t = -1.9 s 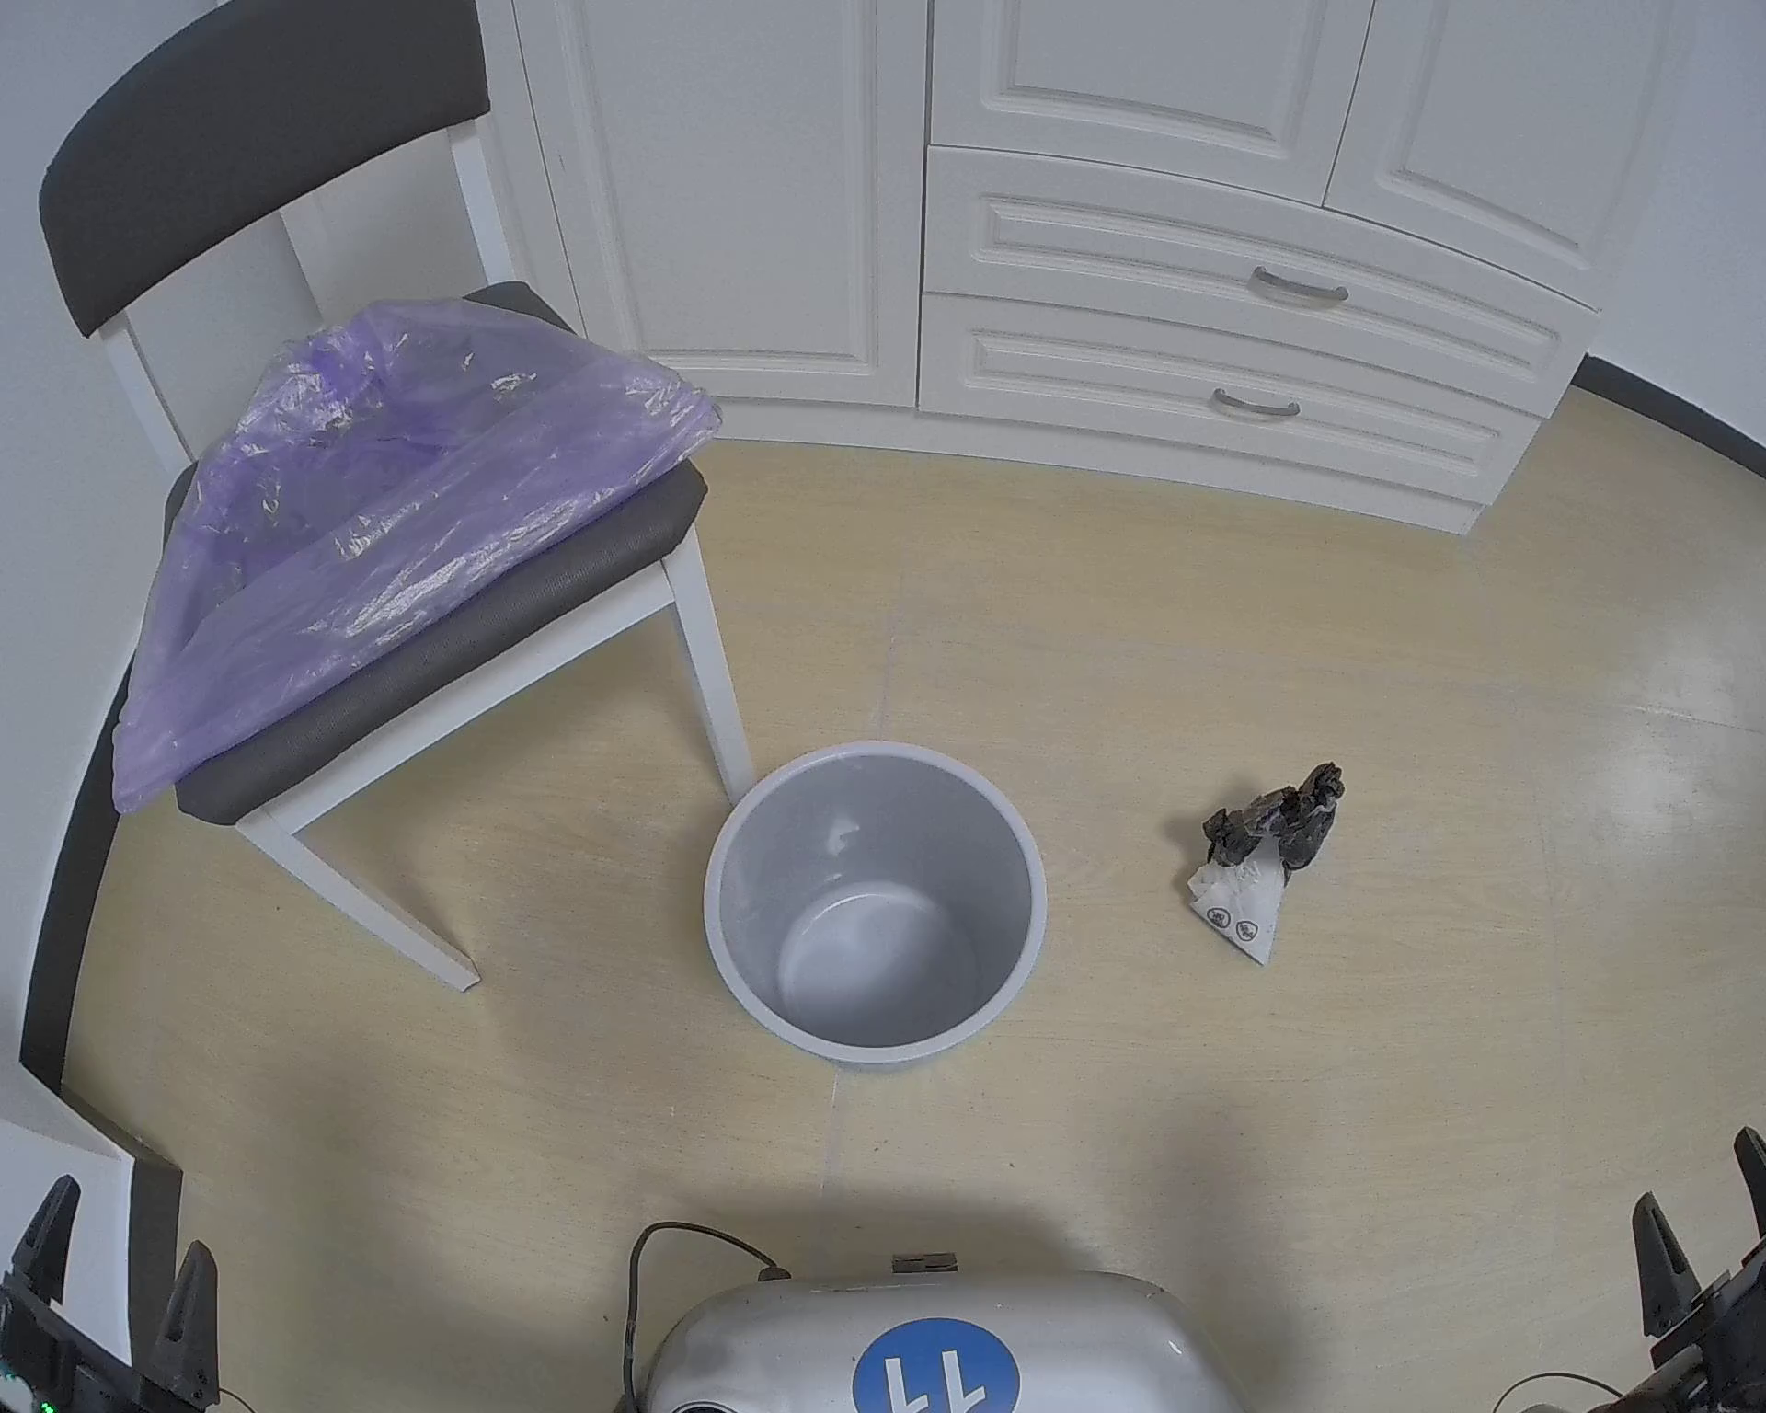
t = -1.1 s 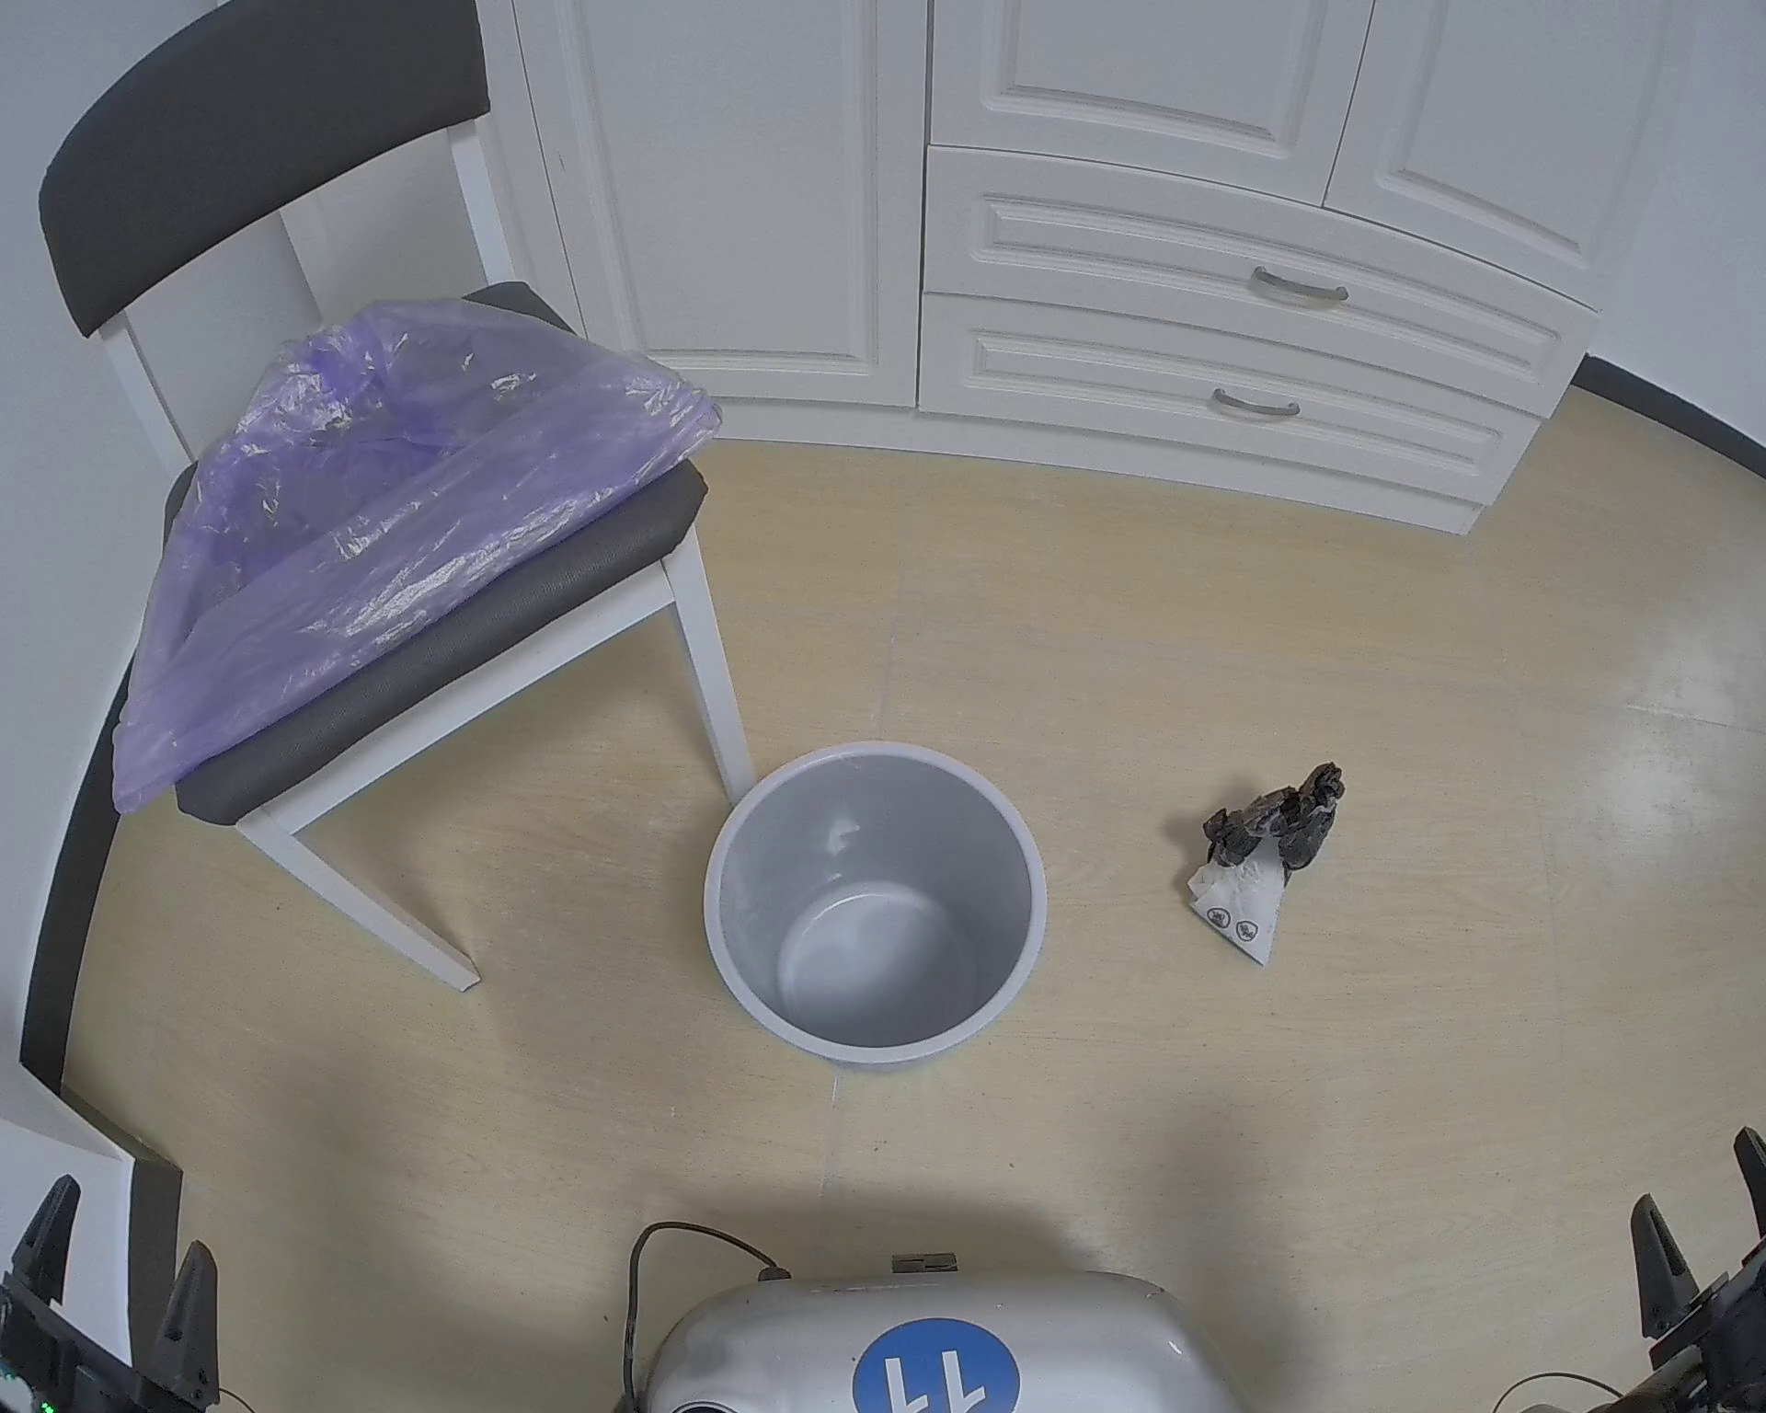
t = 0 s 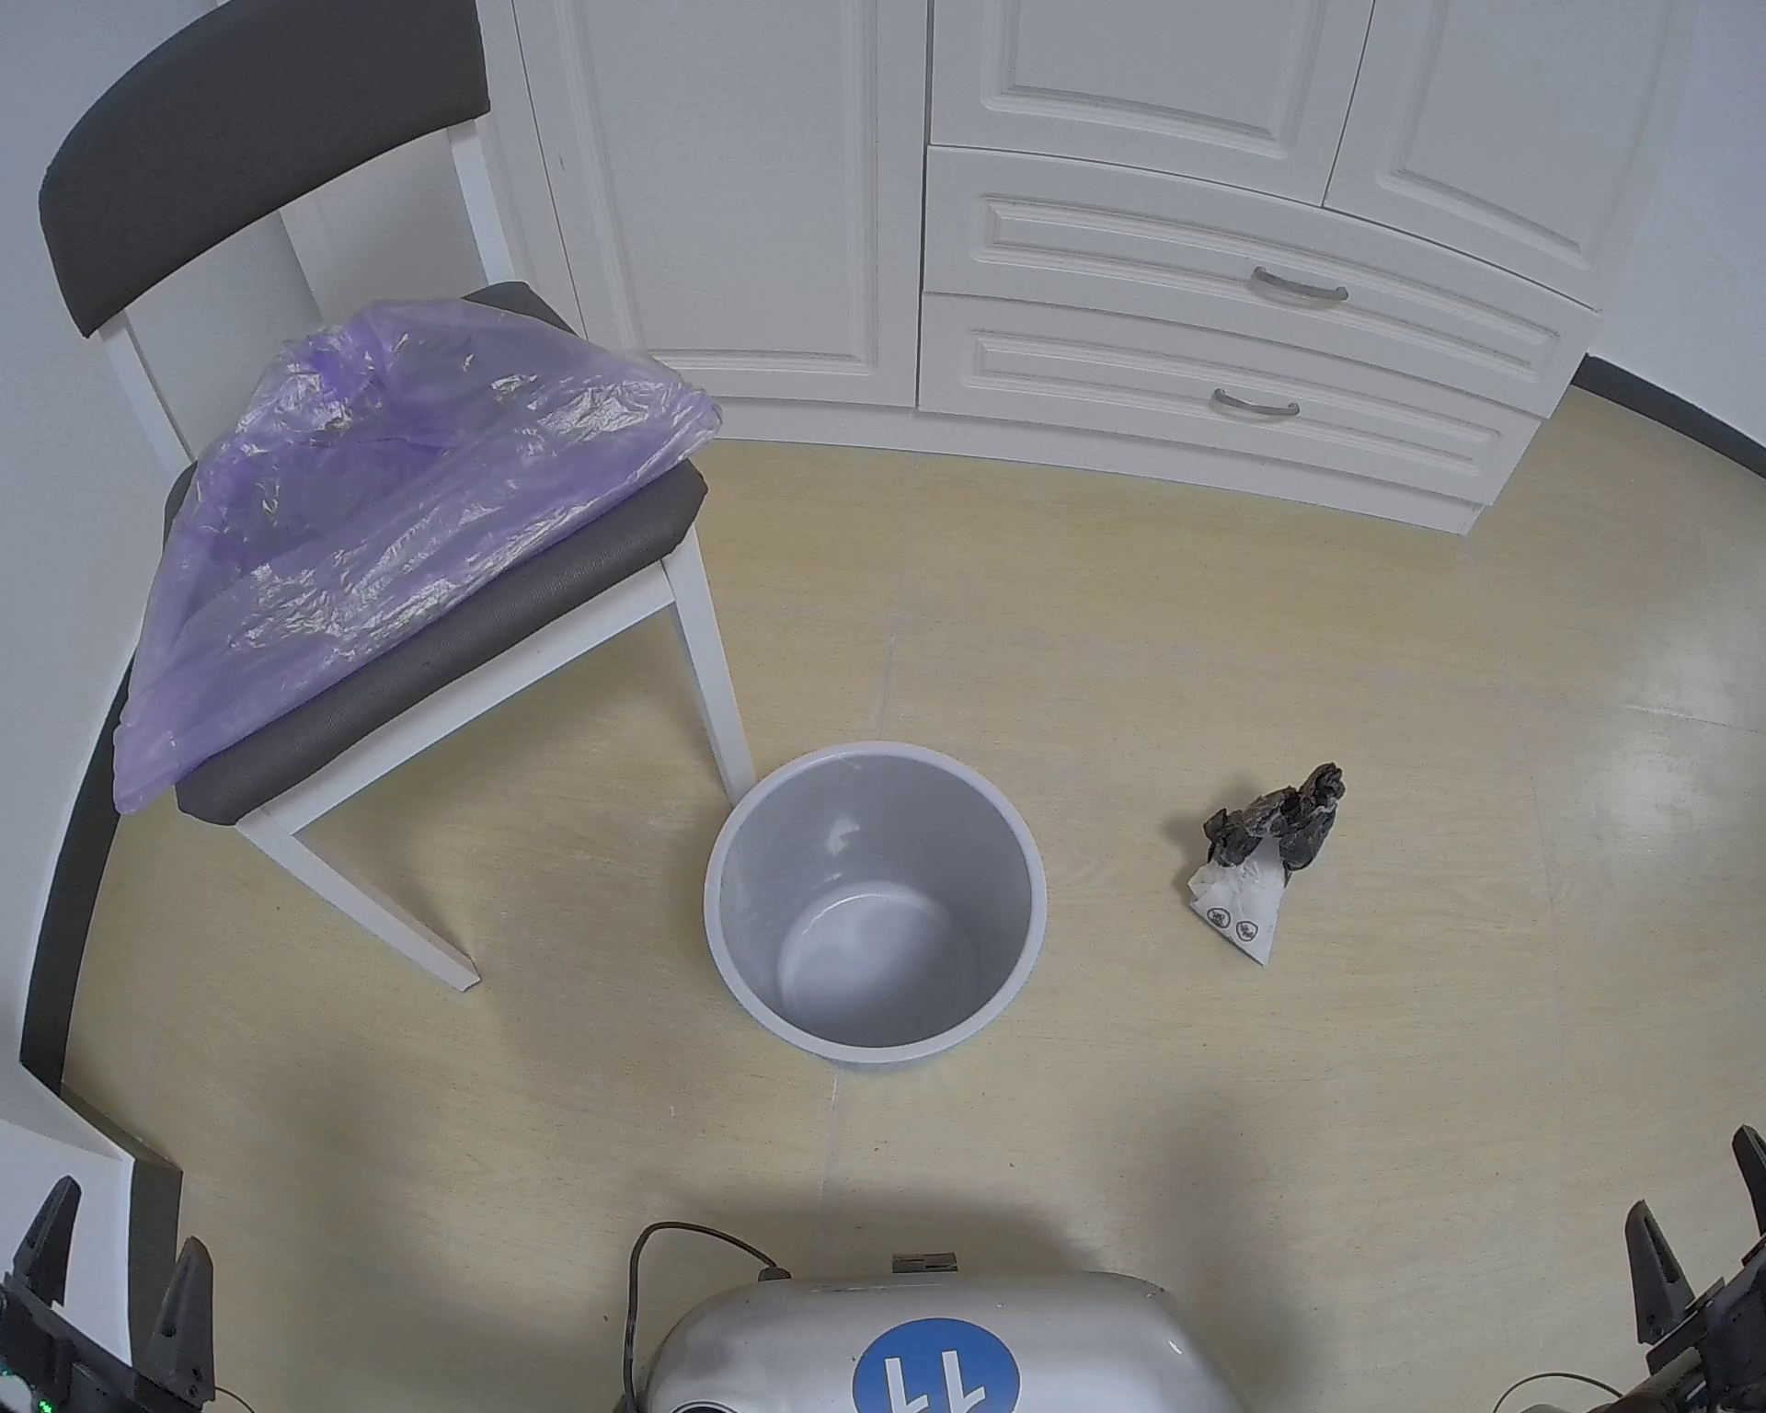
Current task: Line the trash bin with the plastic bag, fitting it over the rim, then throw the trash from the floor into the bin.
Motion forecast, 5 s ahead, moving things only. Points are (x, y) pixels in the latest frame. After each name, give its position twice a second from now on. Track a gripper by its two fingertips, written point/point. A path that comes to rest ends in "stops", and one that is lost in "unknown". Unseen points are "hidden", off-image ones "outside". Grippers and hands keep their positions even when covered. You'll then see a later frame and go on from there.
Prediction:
robot's left gripper: (76, 1185)/(196, 1241) outside/(57, 1159) outside/(63, 1031) outside/(107, 952) outside/(121, 875) (3, 832)/(111, 876) (2, 827)/(105, 864) (5, 830)/(104, 860) (7, 808)/(102, 822) (9, 809)/(105, 817) (31, 820)/(126, 827)
robot's right gripper: (1639, 1208)/(1737, 1137) (1706, 1162)/outside outside (1673, 533)/(1740, 568) (1489, 565)/(1592, 592) (1349, 624)/(1483, 639) (1290, 691)/(1431, 691) stops

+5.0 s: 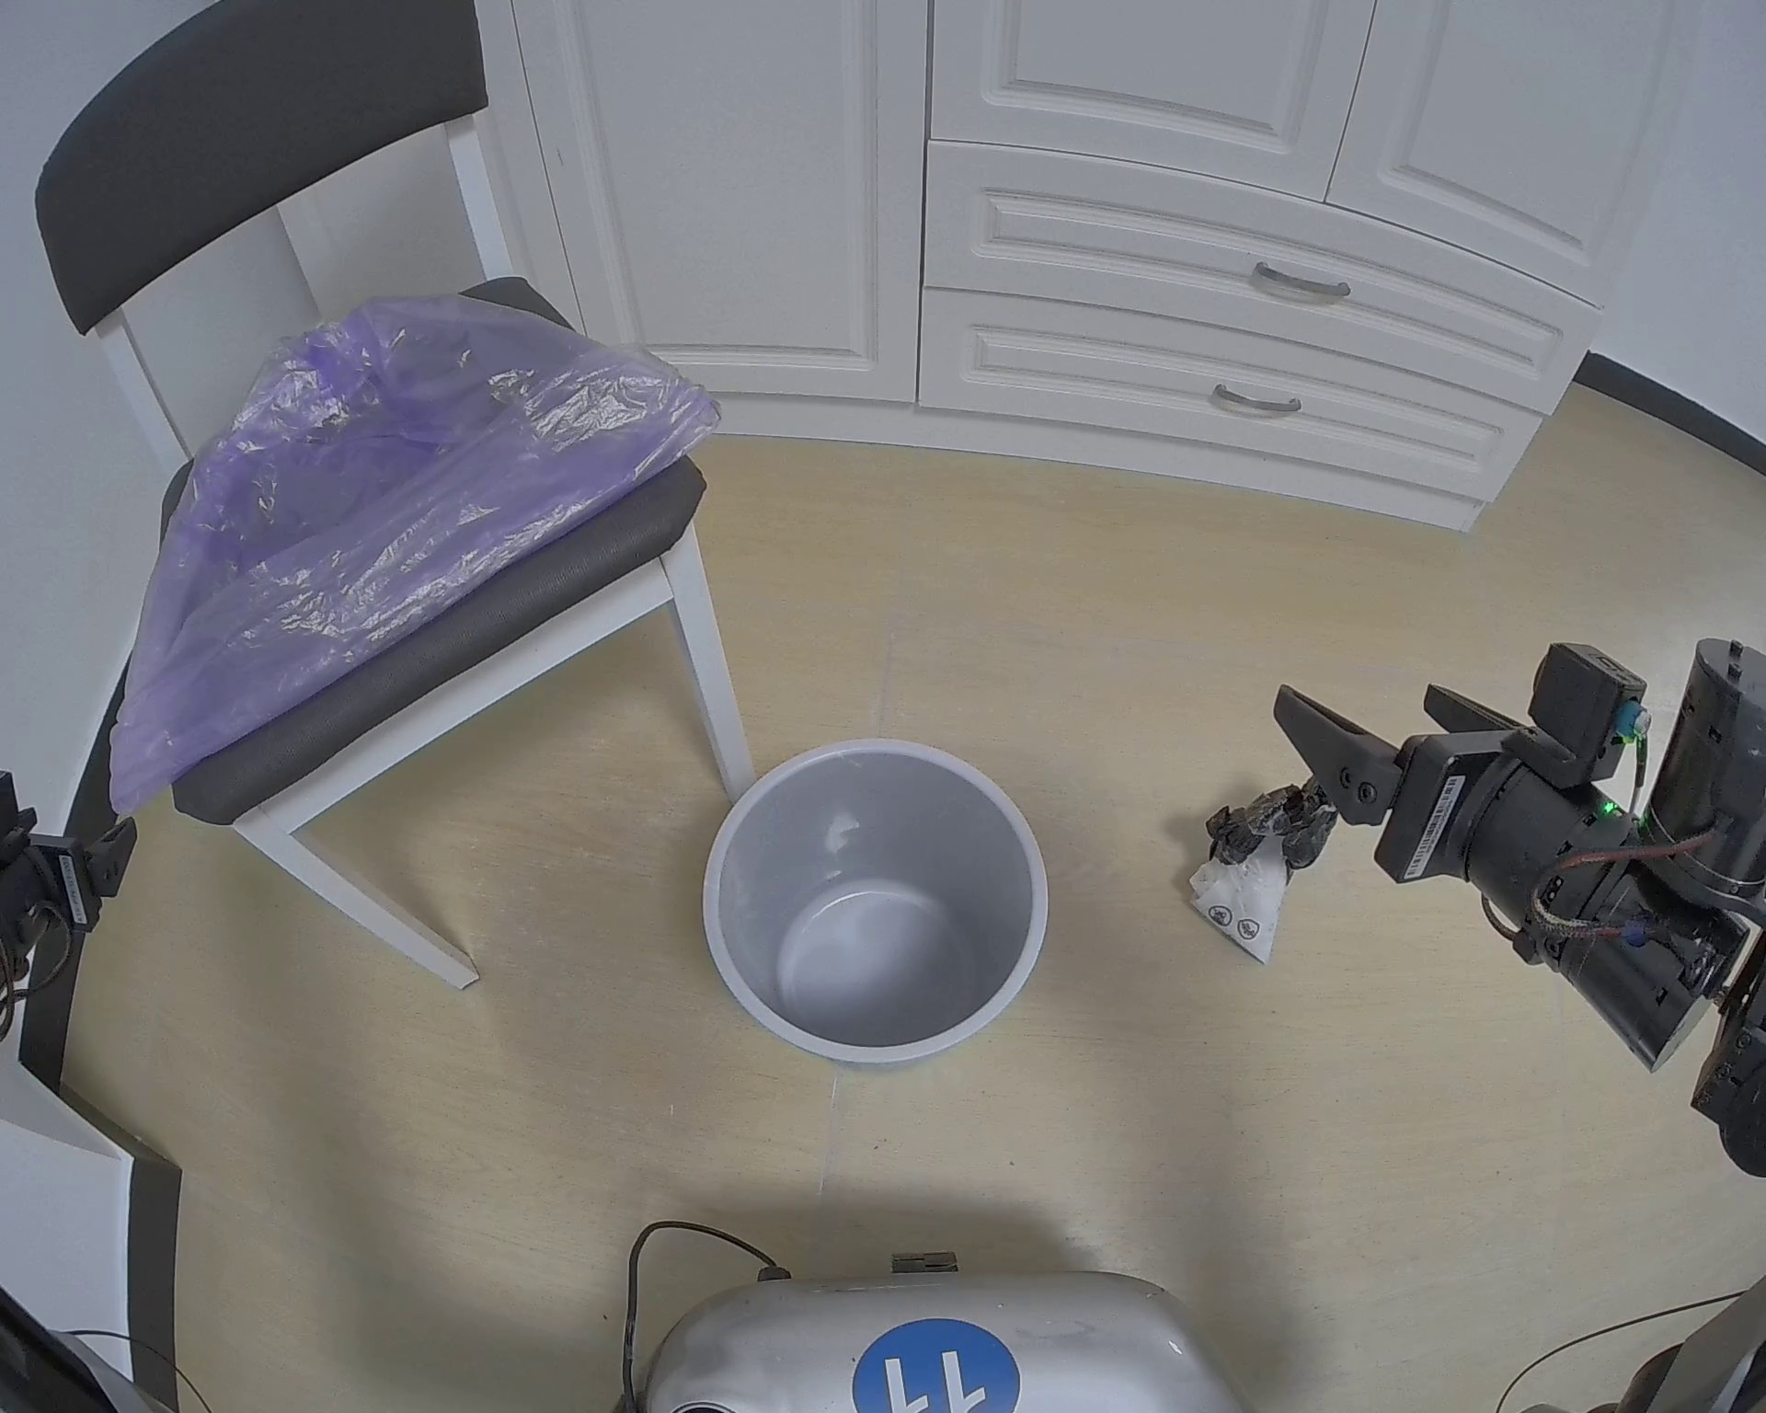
purple plastic bag: (395, 505) (401, 493) (406, 486) (402, 486) (415, 477) (460, 454) (505, 431) (539, 505) (574, 580) (552, 568) (544, 566)
robot's left gripper: (31, 820)/(126, 827) (37, 726)/(130, 696) (47, 714)/(141, 686) (45, 707)/(141, 685) (91, 698)/(97, 697) (123, 669)/(128, 668) (304, 570)/(312, 570) (367, 519)/(375, 520) (338, 547)/(346, 551) (297, 502)/(304, 504) (281, 487)/(287, 490)
robot's right gripper: (1289, 700)/(1430, 698) (1294, 693)/(1435, 692) (1294, 696)/(1434, 695) (1295, 703)/(1436, 700) (1290, 710)/(1432, 705) (1299, 717)/(1452, 699) (1328, 695)/(1483, 678) (1159, 731)/(1335, 717) (1056, 879)/(1240, 836) (948, 1012)/(1131, 959) (967, 929)/(1143, 900)

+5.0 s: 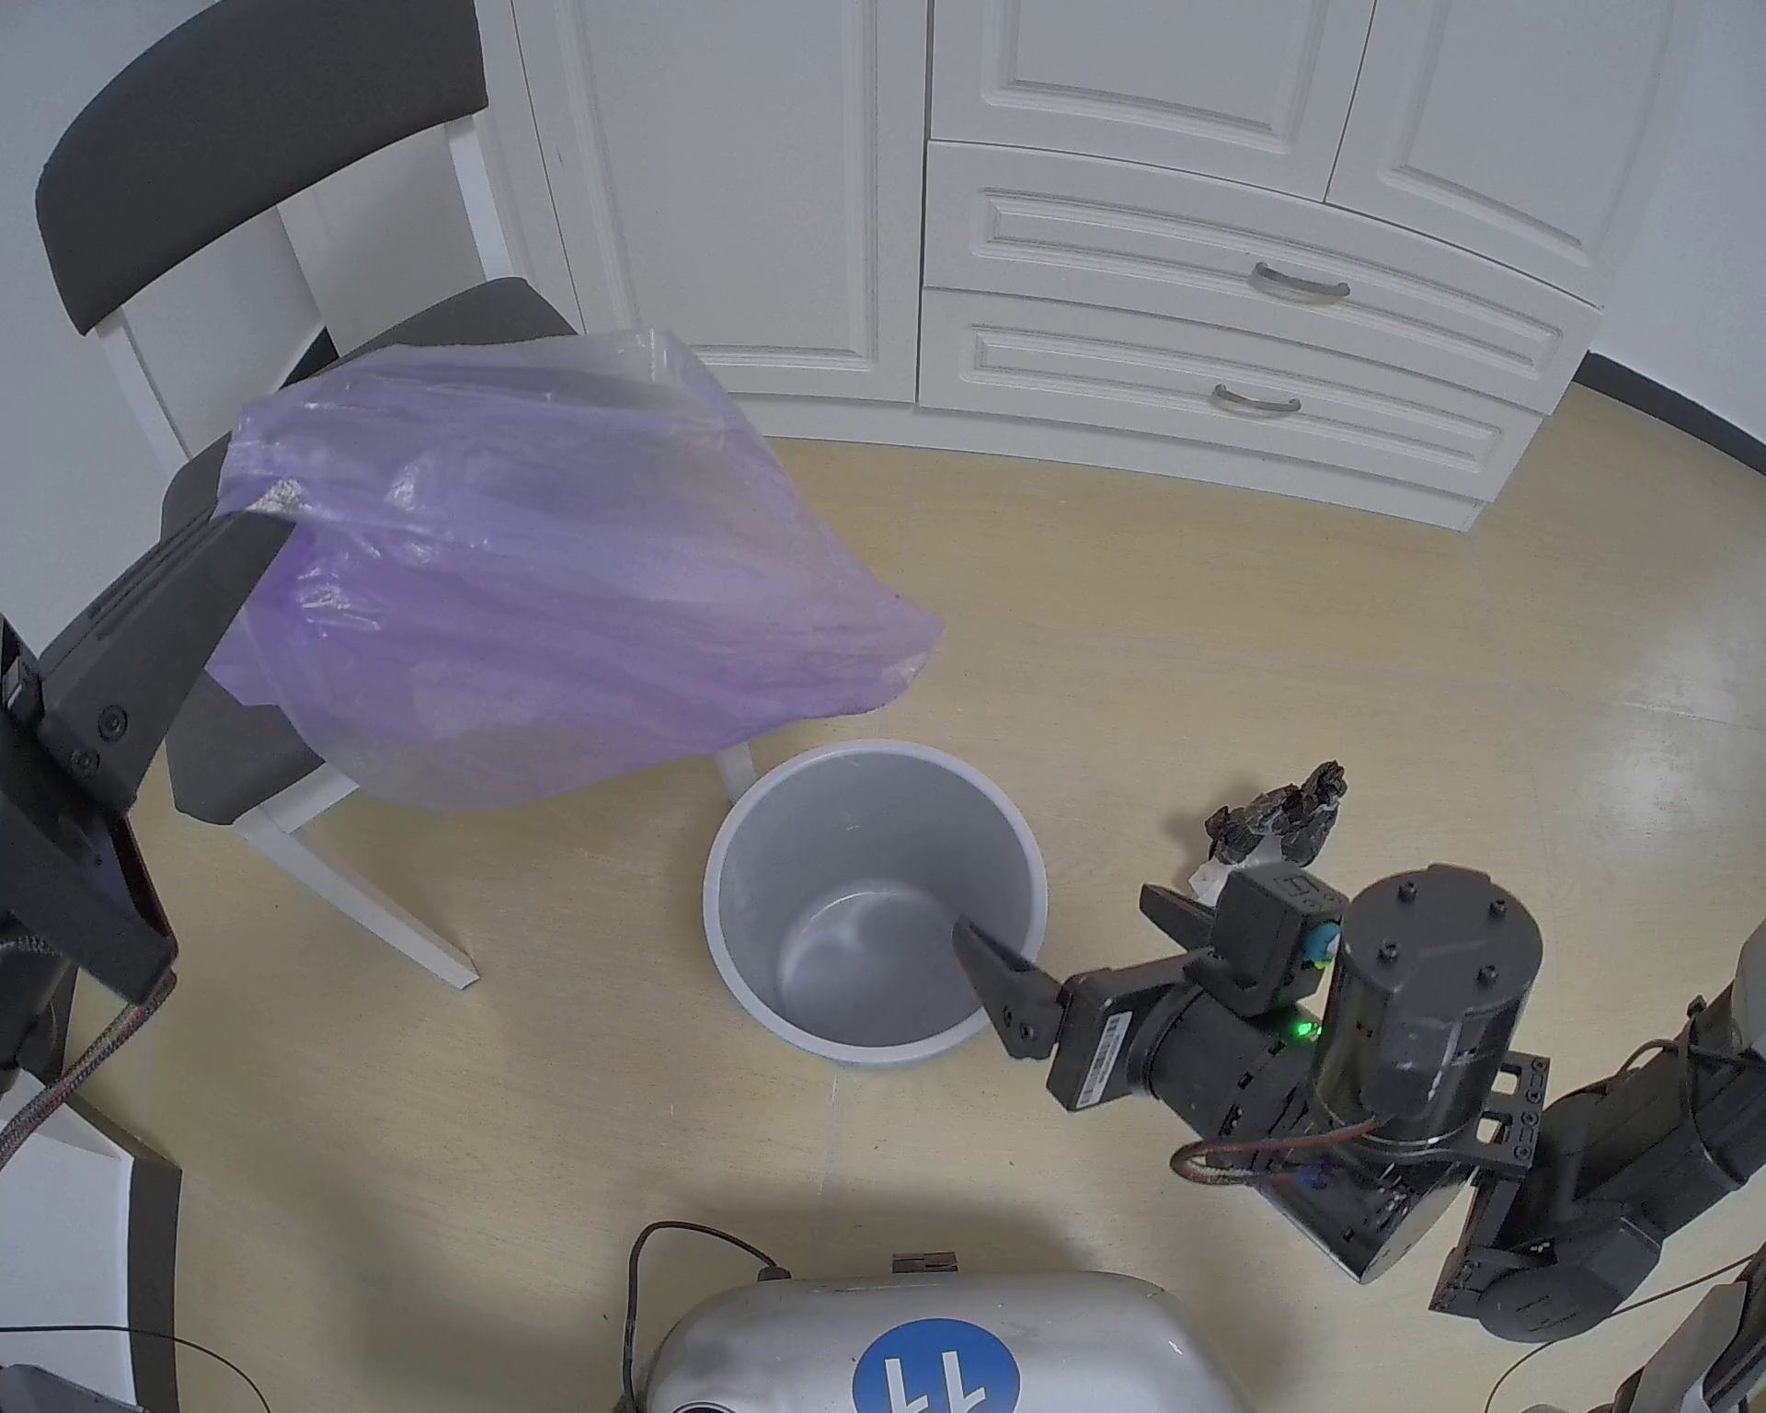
purple plastic bag: (544, 566) (606, 646) (627, 693) (651, 742) (687, 823) (732, 869) (756, 842) (748, 811) (635, 775) (588, 747) (542, 718)
robot's left gripper: (281, 487)/(287, 490) (423, 537)/(431, 539) (516, 558)/(525, 560) (507, 551)/(516, 553) (527, 570)/(536, 573) (526, 569)/(536, 572) (506, 559)/(515, 561) (489, 544)/(497, 546) (436, 434)/(443, 432) (399, 377)/(404, 374) (331, 300)/(334, 293)
robot's right gripper: (967, 929)/(1143, 900) (986, 830)/(1146, 844) (927, 918)/(1084, 923) (921, 929)/(1072, 936) (992, 990)/(1148, 966) (1116, 1022)/(1262, 967) (1175, 954)/(1316, 910) (1176, 917)/(1314, 884) (1032, 998)/(1172, 970) (898, 1029)/(1025, 1025) (855, 1146)/(977, 1121)

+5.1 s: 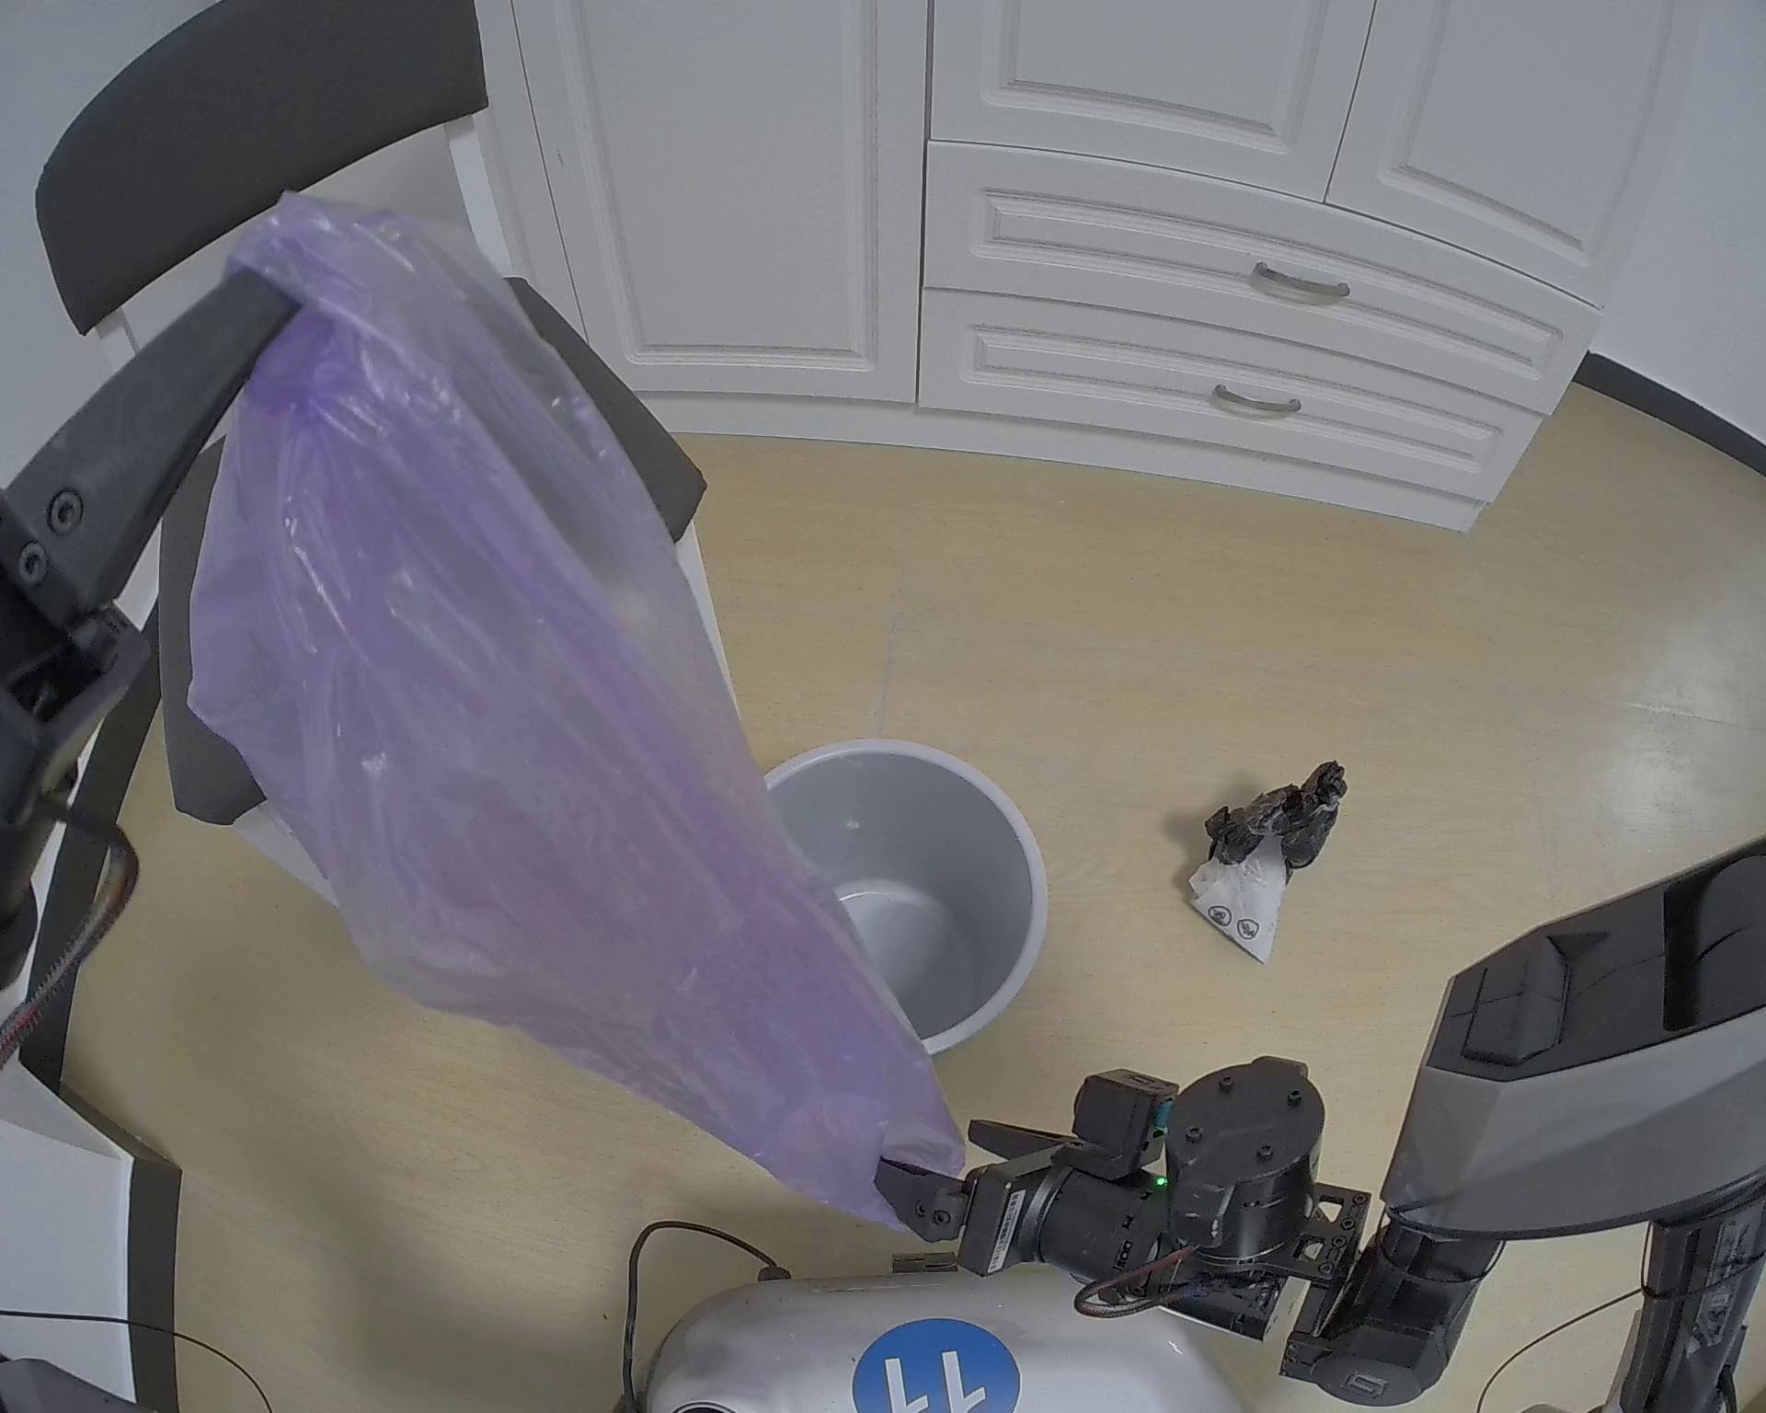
purple plastic bag: (533, 712) (549, 695) (538, 695) (534, 705) (613, 773) (753, 859) (833, 850) (894, 822) (905, 880) (897, 963) (897, 941)
robot's left gripper: (304, 264)/(306, 256) (285, 250)/(286, 241) (288, 247)/(288, 238) (287, 242)/(287, 233) (313, 285)/(314, 277) (510, 716)/(518, 720) (482, 742)/(489, 745) (447, 731)/(454, 732) (434, 737)/(440, 738) (409, 724)/(415, 724) (396, 725)/(402, 726)
robot's right gripper: (854, 1155)/(975, 1130) (842, 1094)/(964, 1085) (822, 1091)/(946, 1085) (816, 1101)/(940, 1096) (869, 1086)/(879, 1086) (995, 931)/(1002, 932) (1128, 797)/(1134, 798) (1235, 661)/(1242, 664) (1255, 798)/(1264, 796) (1335, 960)/(1343, 954) (1365, 968)/(1374, 962)

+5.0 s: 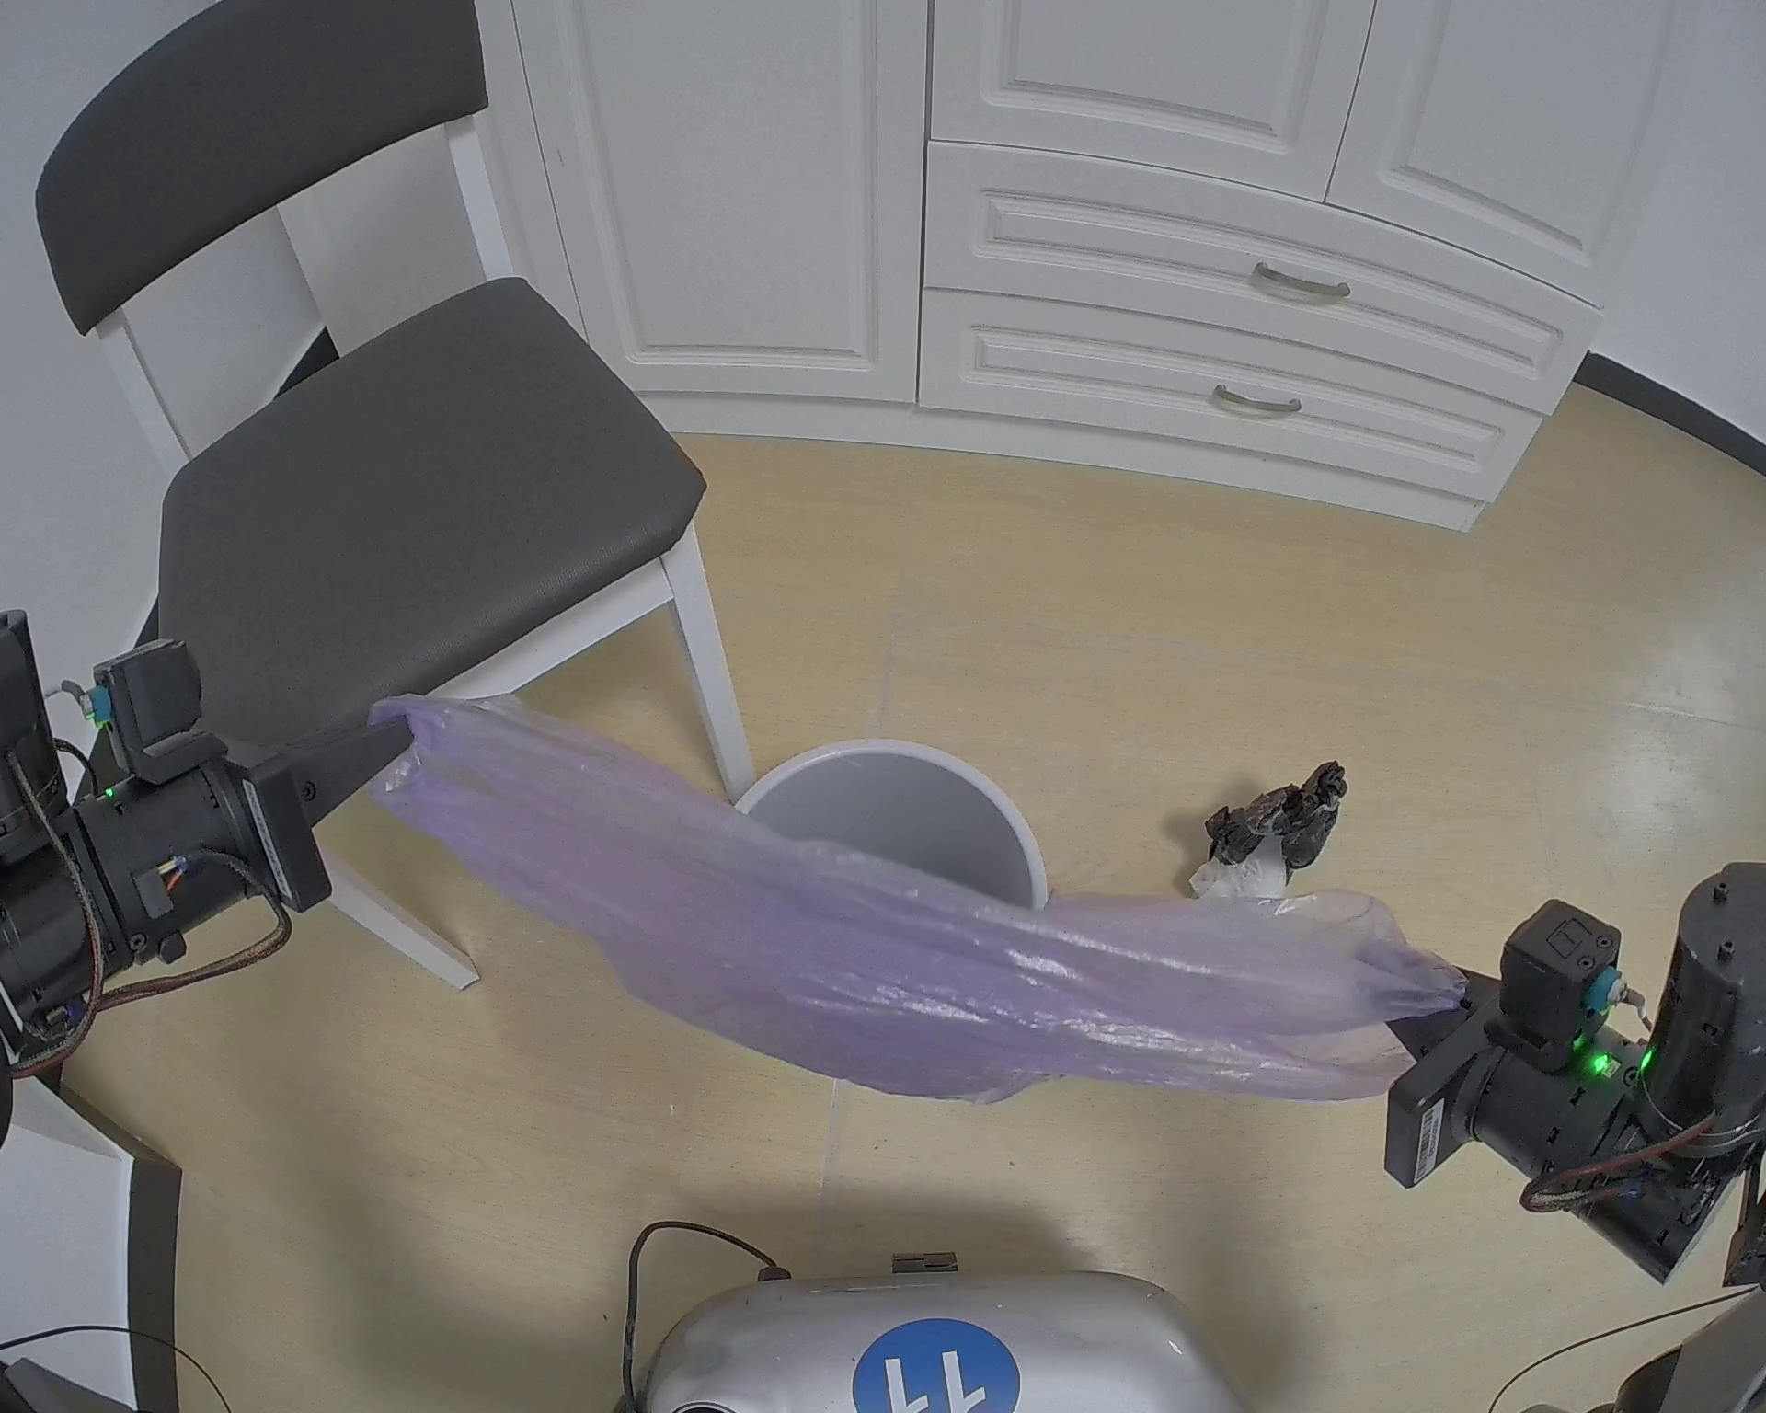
purple plastic bag: (897, 941) (886, 902) (912, 951) (938, 999) (946, 886) (945, 897) (944, 909) (924, 936) (911, 952) (900, 875) (892, 902)
robot's left gripper: (396, 725)/(402, 726) (382, 720)/(388, 721) (386, 727)/(393, 728) (494, 733)/(502, 736) (674, 709)/(683, 713) (778, 635)/(787, 635) (821, 697)/(830, 697) (818, 734)/(826, 734) (812, 775)/(818, 774) (833, 670)/(839, 668) (864, 745)/(870, 742)
robot's right gripper: (1365, 968)/(1374, 962) (1391, 971)/(1399, 965) (1398, 967)/(1406, 961) (1330, 926)/(1338, 919) (1139, 756)/(1149, 752) (1025, 710)/(1035, 708) (1035, 732)/(1045, 731) (1008, 775)/(1015, 775) (987, 798)/(994, 799) (992, 742)/(999, 743) (964, 803)/(972, 803)

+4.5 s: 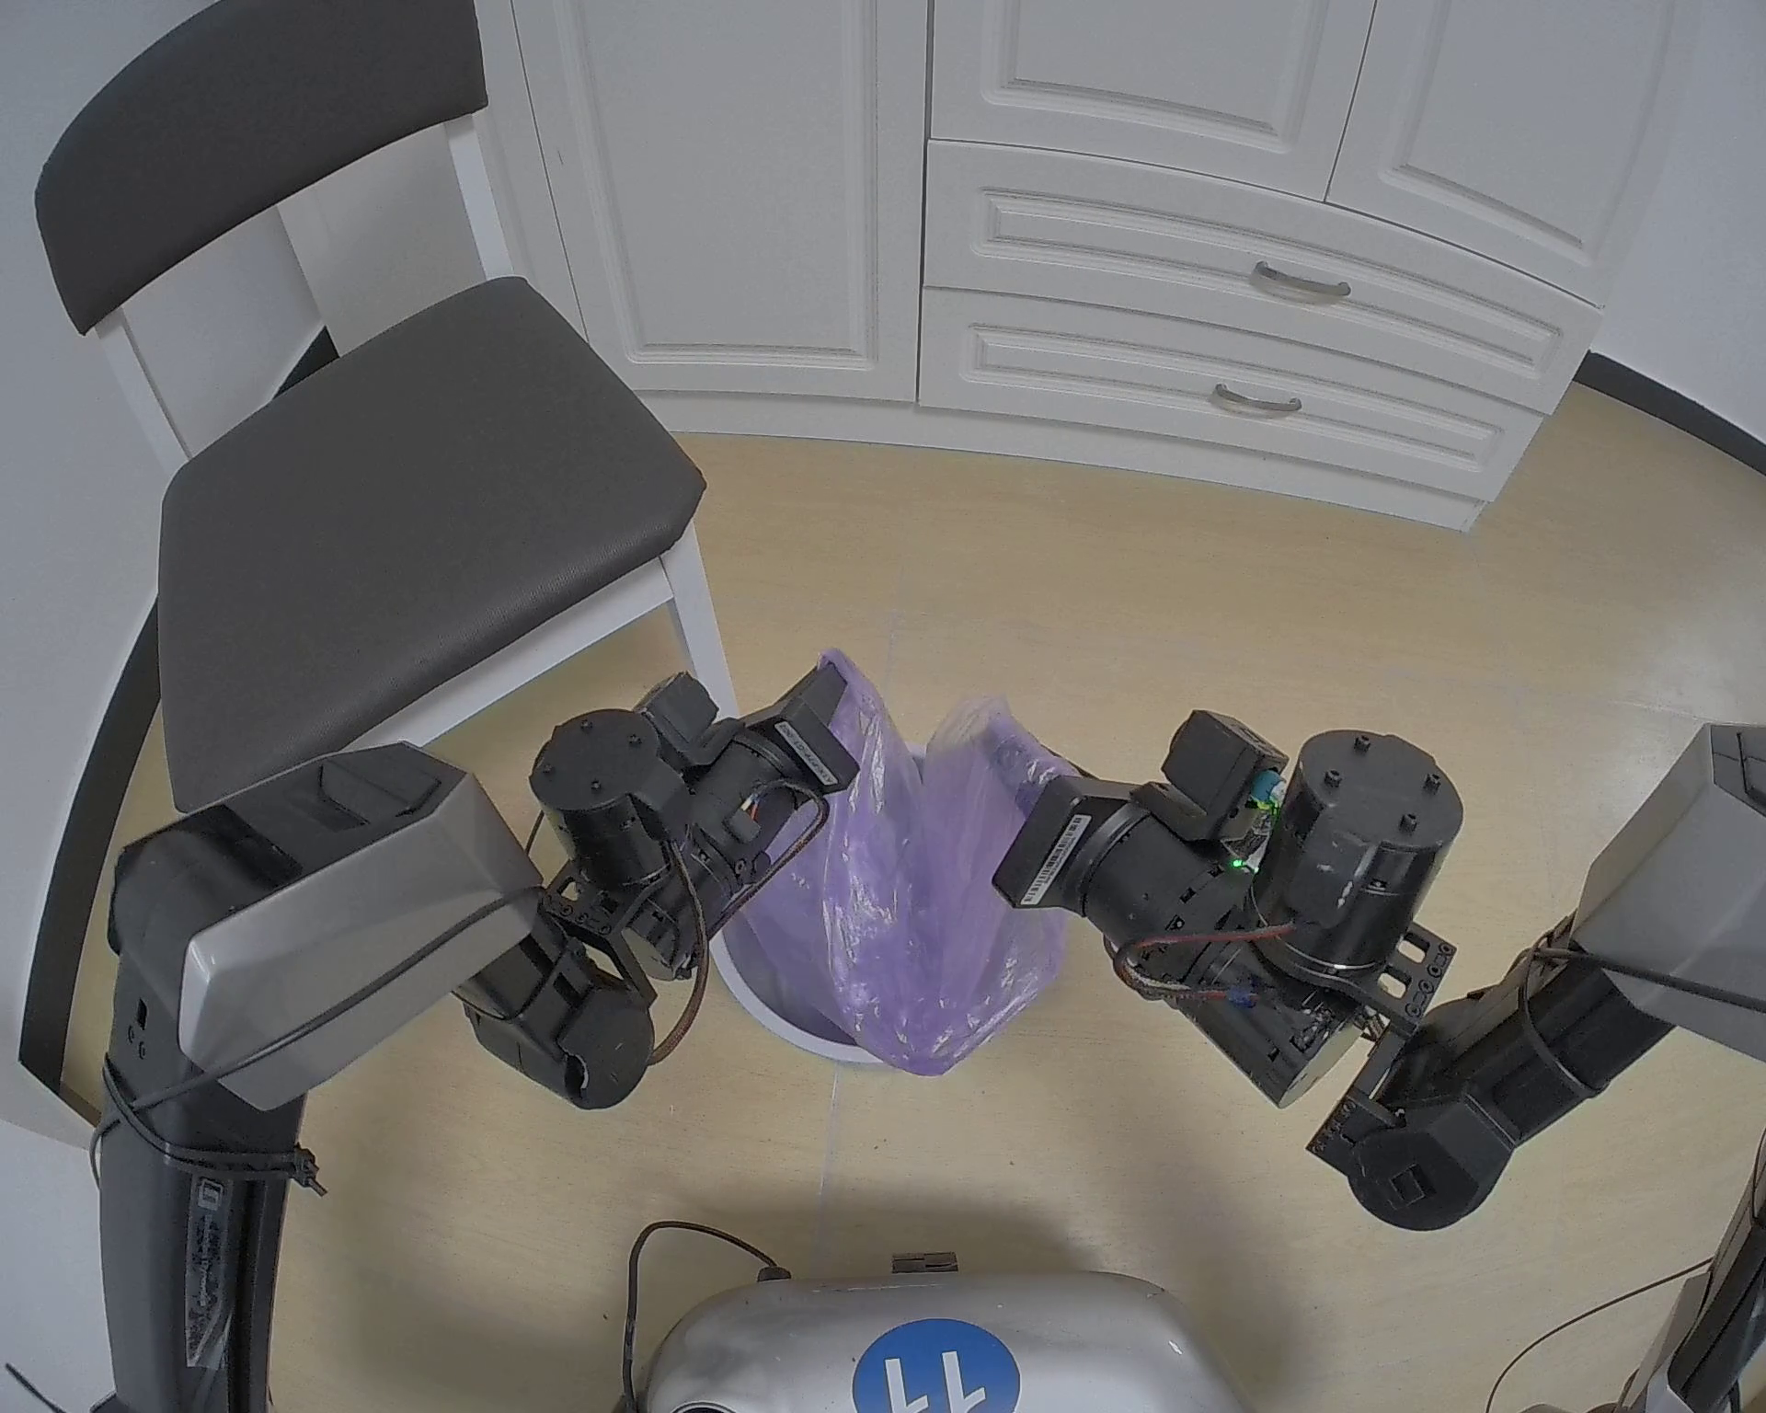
purple plastic bag: (900, 875) (892, 902) (885, 930) (898, 917) (902, 906) (914, 937) (913, 961) (903, 981) (893, 991) (883, 985) (885, 979)
robot's left gripper: (833, 670)/(839, 668) (864, 745)/(870, 742) (825, 752)/(830, 749) (836, 743)/(842, 741) (816, 723)/(821, 720) (751, 775)/(756, 773) (656, 854)/(662, 854) (613, 892)/(619, 894) (596, 931)/(602, 933) (604, 880)/(611, 881) (611, 915)/(617, 917)
robot's right gripper: (992, 742)/(999, 743) (964, 803)/(972, 803) (919, 838)/(925, 840) (972, 801)/(977, 803) (1044, 781)/(1050, 783) (1086, 834)/(1093, 834) (1142, 862)/(1149, 861) (1169, 925)/(1175, 922) (1190, 976)/(1197, 972) (1156, 957)/(1163, 954) (1159, 975)/(1165, 972)

